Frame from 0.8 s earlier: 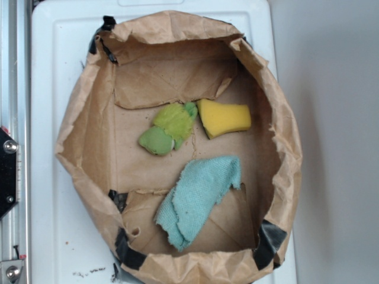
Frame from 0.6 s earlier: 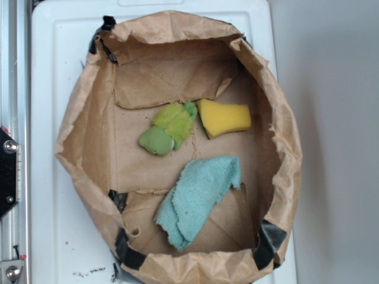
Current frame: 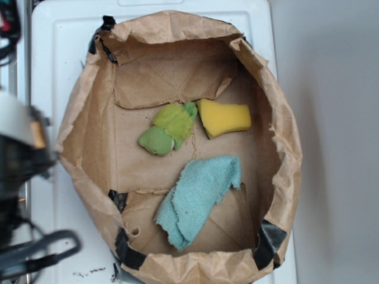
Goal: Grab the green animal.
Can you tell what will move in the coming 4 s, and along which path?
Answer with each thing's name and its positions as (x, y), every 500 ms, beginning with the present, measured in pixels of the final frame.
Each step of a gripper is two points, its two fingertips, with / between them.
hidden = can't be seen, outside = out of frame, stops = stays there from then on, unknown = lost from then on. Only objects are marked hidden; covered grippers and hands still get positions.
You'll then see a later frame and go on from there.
yellow sponge: (223, 118) (223, 118) (223, 118) (223, 118) (223, 118) (223, 118) (224, 118) (228, 121) (232, 124)
teal cloth: (197, 198) (197, 198) (197, 198) (197, 198) (197, 198) (197, 198) (200, 200) (204, 204) (198, 205)
black robot gripper: outside (121, 106)/(121, 172) (151, 101)/(151, 166) (166, 98)/(166, 163) (162, 90)/(163, 153) (166, 95)/(169, 155) (181, 111)/(184, 164) (198, 126)/(195, 166) (202, 136)/(195, 170)

